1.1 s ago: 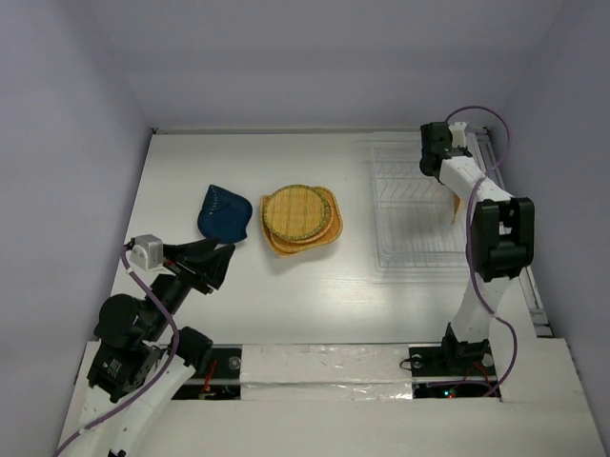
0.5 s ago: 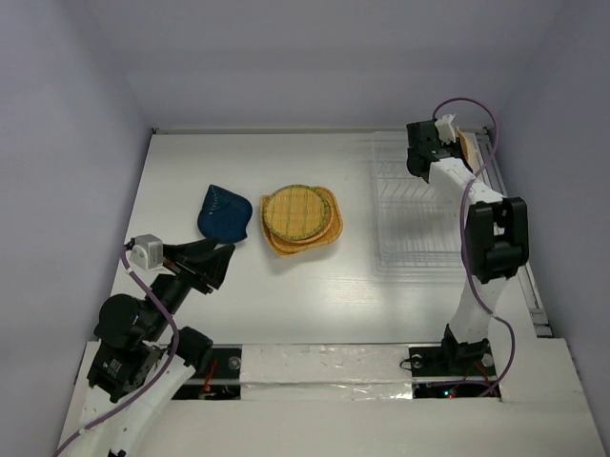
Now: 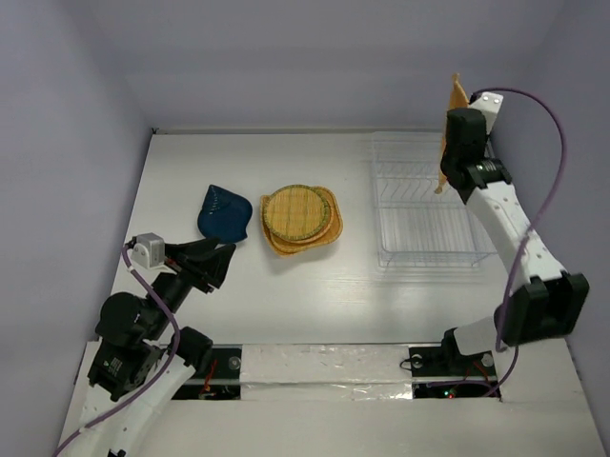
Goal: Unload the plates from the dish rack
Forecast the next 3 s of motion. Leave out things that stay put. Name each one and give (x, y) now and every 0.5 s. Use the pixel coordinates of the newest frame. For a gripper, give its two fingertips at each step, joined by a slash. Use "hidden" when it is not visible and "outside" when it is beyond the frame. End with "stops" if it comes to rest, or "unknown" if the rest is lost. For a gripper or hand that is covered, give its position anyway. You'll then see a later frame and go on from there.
orange fish-shaped woven plate: (455, 133) (324, 176) (299, 203) (293, 210) stops
left gripper: (218, 240)/(235, 246) (223, 235)/(239, 241) (220, 231)/(236, 237) (220, 231)/(236, 237) (220, 231)/(237, 237) (210, 227)/(240, 233) (183, 206)/(215, 214)
right gripper: (454, 145)/(459, 142) (342, 185)/(346, 188) (316, 208)/(320, 211) (311, 215)/(316, 218) (312, 204)/(332, 208) (377, 178)/(402, 171) (458, 194)/(484, 185)

